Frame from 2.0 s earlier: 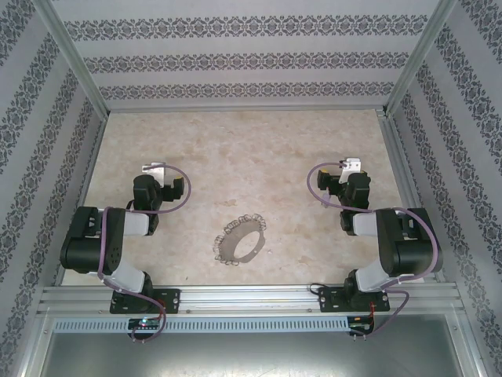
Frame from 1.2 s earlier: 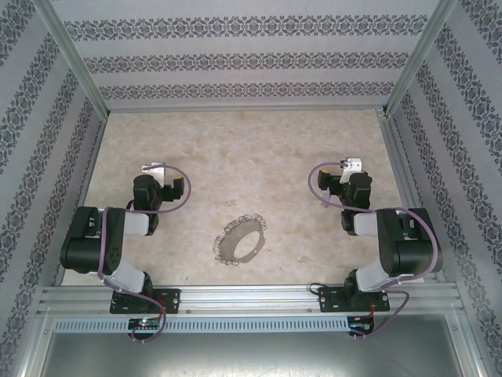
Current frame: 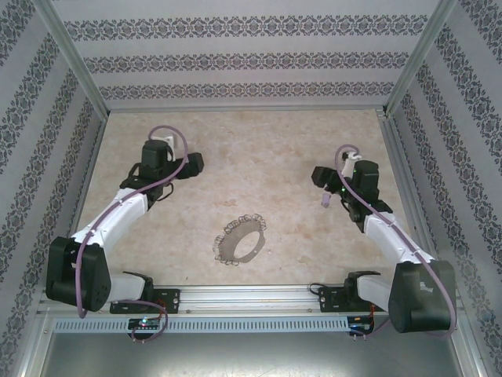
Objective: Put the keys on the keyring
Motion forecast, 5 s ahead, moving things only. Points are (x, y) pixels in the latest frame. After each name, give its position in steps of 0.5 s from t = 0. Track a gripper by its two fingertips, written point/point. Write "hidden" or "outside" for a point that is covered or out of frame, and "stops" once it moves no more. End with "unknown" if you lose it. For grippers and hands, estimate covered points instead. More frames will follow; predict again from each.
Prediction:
robot's left gripper: (173, 163)/(198, 159) (223, 198)/(246, 198) (249, 217)/(272, 218) (253, 217)/(275, 218) (253, 215)/(275, 217) (250, 205)/(273, 207) (245, 202)/(266, 209) (239, 208)/(261, 218) (234, 202)/(255, 211) (223, 188)/(250, 196) (223, 188)/(249, 196)
robot's right gripper: (316, 169)/(332, 173) (287, 206)/(300, 209) (292, 207)/(308, 211) (294, 207)/(309, 210) (293, 208)/(309, 211) (281, 219)/(292, 220) (278, 217)/(290, 217) (282, 212)/(294, 213) (269, 223)/(277, 223) (262, 224)/(267, 223) (263, 223)/(264, 222)

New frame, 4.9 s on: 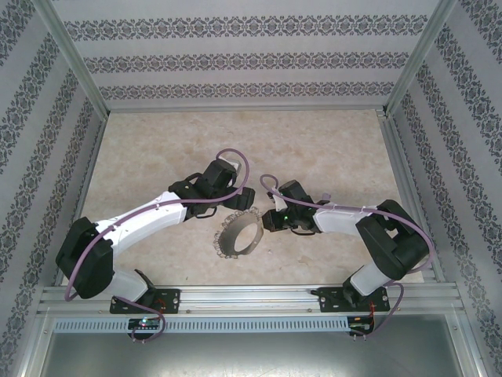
metal ring plate with keyrings: (239, 234) (239, 234) (239, 234) (238, 234) (238, 234) (238, 234) (238, 234) (238, 234) (238, 233) (239, 233) (246, 223)
robot's left gripper: (222, 188)/(249, 195) (226, 194)/(252, 203) (231, 204)/(254, 213) (241, 212)/(257, 223) (255, 219)/(263, 228) (254, 221)/(259, 228) (257, 220)/(261, 228) (256, 221)/(259, 227) (257, 220)/(259, 224) (258, 219)/(258, 219) (253, 208)/(253, 208)
robot's right gripper: (263, 223)/(265, 223) (263, 221)/(264, 221) (262, 219)/(264, 218) (275, 207)/(296, 206) (304, 201)/(327, 206) (295, 209)/(316, 215) (293, 209)/(312, 214) (292, 209)/(311, 214) (293, 209)/(309, 213) stops

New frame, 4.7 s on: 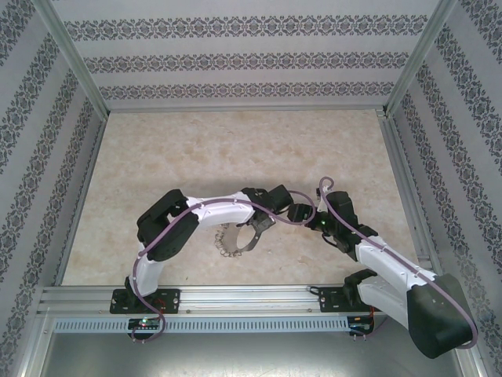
metal ring plate with keyrings: (239, 232) (250, 216) (261, 200) (267, 189) (266, 187) (266, 188) (271, 187) (271, 189) (271, 192) stops
robot's left gripper: (257, 216)/(258, 216) (250, 201)/(250, 201) (259, 192)/(259, 192) (266, 170)/(266, 171) (268, 163)/(268, 163) (268, 164)/(269, 164) (269, 164)/(269, 164) (270, 165)/(270, 165) (271, 167)/(271, 167) stops
robot's right gripper: (290, 210)/(307, 215) (286, 208)/(300, 211) (280, 187)/(288, 186) (280, 175)/(283, 174) (271, 166)/(273, 165) (272, 162)/(274, 161) (274, 160)/(276, 159) (271, 163)/(273, 161) (271, 164)/(272, 163) (273, 168)/(274, 166) (274, 173)/(274, 171)

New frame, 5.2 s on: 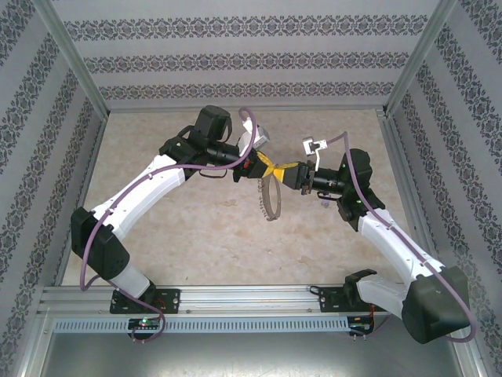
metal ring plate with keyrings: (270, 193) (259, 188) (271, 184) (268, 177) (267, 173) (267, 175) (266, 174) (266, 173) (268, 166) (261, 180) (260, 184)
robot's left gripper: (273, 169)/(273, 169) (272, 164)/(273, 168) (251, 135)/(261, 147) (256, 143)/(262, 148) (261, 149)/(264, 152) (263, 149)/(266, 151) (265, 150)/(267, 152) (268, 150)/(268, 150) (267, 148)/(267, 148) (261, 162)/(262, 162) (262, 162)/(262, 163)
robot's right gripper: (274, 172)/(274, 171) (273, 169)/(274, 169) (274, 164)/(275, 163) (272, 159)/(272, 159) (271, 155)/(271, 154) (271, 154)/(271, 154) (271, 153)/(271, 153) (270, 153)/(270, 153) (282, 147)/(285, 145) (270, 161)/(271, 160) (267, 163)/(268, 162)

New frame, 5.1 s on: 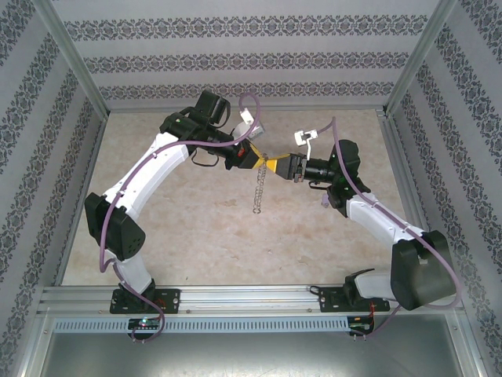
metal ring plate with keyrings: (260, 184) (259, 178) (258, 173) (258, 166) (260, 157) (264, 156) (266, 155) (263, 152) (271, 150) (268, 157) (264, 161)
robot's left gripper: (262, 163)/(263, 163) (263, 163)/(263, 163) (264, 159)/(265, 162) (254, 132)/(260, 137) (256, 126)/(261, 129) (259, 130)/(262, 131) (262, 126)/(264, 127) (265, 127)/(265, 127) (264, 133)/(265, 133) (261, 133)/(261, 133) (259, 138)/(259, 138)
robot's right gripper: (267, 163)/(268, 162) (265, 164)/(266, 163) (265, 162)/(265, 162) (267, 144)/(267, 144) (267, 136)/(267, 136) (268, 131)/(268, 131) (269, 131)/(269, 130) (269, 130)/(269, 130) (289, 122)/(292, 123) (290, 128)/(293, 130) (272, 137)/(272, 135)

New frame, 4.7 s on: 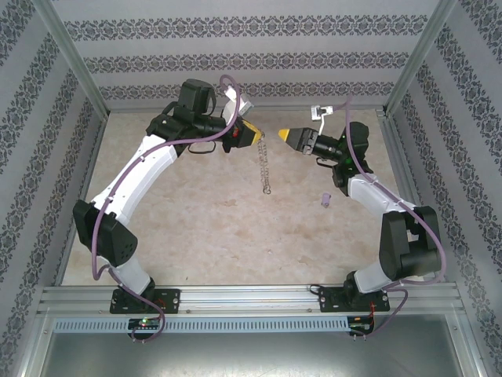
metal ring plate with keyrings: (264, 163) (264, 160) (263, 158) (259, 157) (261, 152) (266, 148) (268, 143) (261, 137) (259, 134) (258, 139) (260, 140)
robot's left gripper: (259, 136)/(260, 136) (260, 137)/(260, 137) (261, 138)/(261, 138) (260, 135)/(261, 136) (235, 113)/(250, 117) (230, 111)/(247, 109) (247, 114)/(252, 115) (254, 114)/(258, 115) (258, 115)/(260, 115) (258, 110)/(261, 111) (261, 111)/(262, 111)
robot's right gripper: (280, 132)/(281, 133) (270, 138)/(270, 136) (265, 139)/(265, 137) (265, 136)/(265, 136) (272, 125)/(272, 125) (273, 119)/(273, 119) (271, 111)/(272, 111) (270, 108)/(270, 108) (266, 110)/(266, 110) stops

